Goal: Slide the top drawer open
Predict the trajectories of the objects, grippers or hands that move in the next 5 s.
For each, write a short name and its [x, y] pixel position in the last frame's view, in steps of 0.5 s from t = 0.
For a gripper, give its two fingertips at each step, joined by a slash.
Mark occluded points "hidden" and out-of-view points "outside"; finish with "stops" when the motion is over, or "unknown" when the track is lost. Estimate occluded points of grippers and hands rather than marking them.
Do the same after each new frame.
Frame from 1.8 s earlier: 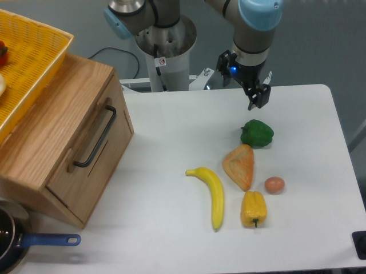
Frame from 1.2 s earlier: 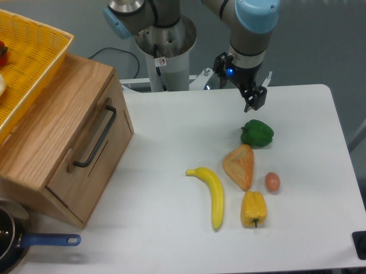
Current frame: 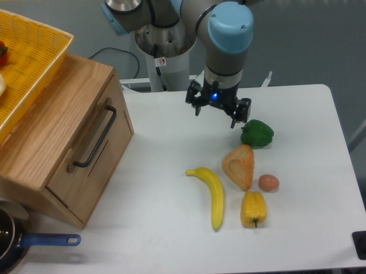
brown egg: [269, 183] [271, 183] [273, 183] [274, 184] [274, 185] [273, 185] [272, 183] [276, 179] [284, 179] [289, 179] [295, 179]
gripper: [232, 125]/[199, 114] [210, 133]/[175, 124] [184, 143]/[150, 133] [165, 144]/[130, 135] [151, 144]/[116, 135] [145, 143]/[109, 133] [135, 142]/[99, 132] [132, 143]/[96, 132] [134, 143]/[98, 133] stops

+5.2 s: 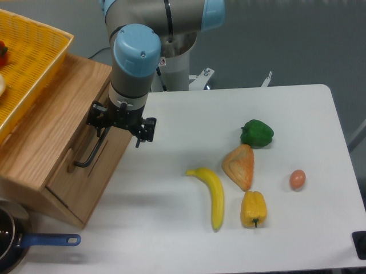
wooden drawer with black handle: [48, 128] [52, 130] [59, 132] [68, 135] [76, 138] [81, 140] [88, 142] [92, 144] [97, 146] [102, 148] [107, 150]
brown egg: [297, 179] [297, 179] [293, 173] [293, 171] [292, 172] [294, 176] [295, 178] [294, 176] [293, 172] [292, 168] [292, 172]
gripper: [136, 144]/[101, 134] [140, 147]/[105, 137] [149, 147]/[113, 139] [159, 148]/[123, 139] [167, 148]/[132, 141] [171, 149]/[136, 141] [181, 148]/[145, 141] [186, 148]/[151, 141] [194, 147]/[158, 140] [198, 146]/[163, 140] [203, 146]/[168, 140]

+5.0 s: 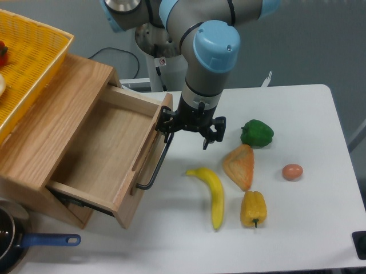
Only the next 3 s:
wooden drawer with black handle: [107, 150] [111, 151] [115, 152] [117, 153] stops
gripper: [203, 146]/[168, 140] [207, 147]/[171, 141] [214, 147]/[179, 140] [216, 147]/[180, 140] [219, 147]/[183, 141] [217, 144]/[181, 137] [225, 141]/[191, 127]

